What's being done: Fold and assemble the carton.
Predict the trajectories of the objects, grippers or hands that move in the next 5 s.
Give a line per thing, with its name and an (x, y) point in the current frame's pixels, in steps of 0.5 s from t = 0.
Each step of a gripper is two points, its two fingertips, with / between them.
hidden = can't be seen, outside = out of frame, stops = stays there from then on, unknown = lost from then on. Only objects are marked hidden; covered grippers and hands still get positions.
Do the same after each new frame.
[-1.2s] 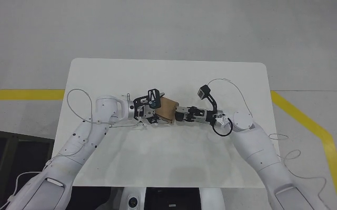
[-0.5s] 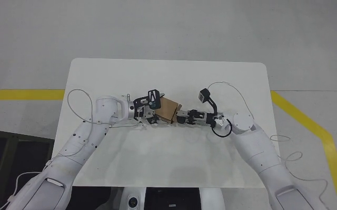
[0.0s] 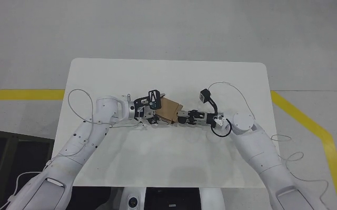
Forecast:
robot's left gripper: (163, 94)/(167, 125) (163, 95)/(167, 125) (164, 95)/(168, 125) (164, 95)/(168, 125) (164, 95)/(168, 125) (164, 95)/(168, 125) (165, 95)/(169, 125) (163, 91)/(169, 121) (150, 85)/(158, 115) (128, 63)/(146, 88) (118, 52)/(137, 75)
robot's right gripper: (177, 113)/(178, 116) (177, 113)/(178, 116) (175, 113)/(175, 114) (177, 111)/(178, 114) (182, 112)/(182, 114) (181, 110)/(181, 110) (177, 109)/(177, 109) (183, 105)/(184, 106) (194, 100)/(195, 103) (213, 86)/(215, 83) (234, 72)/(239, 70)

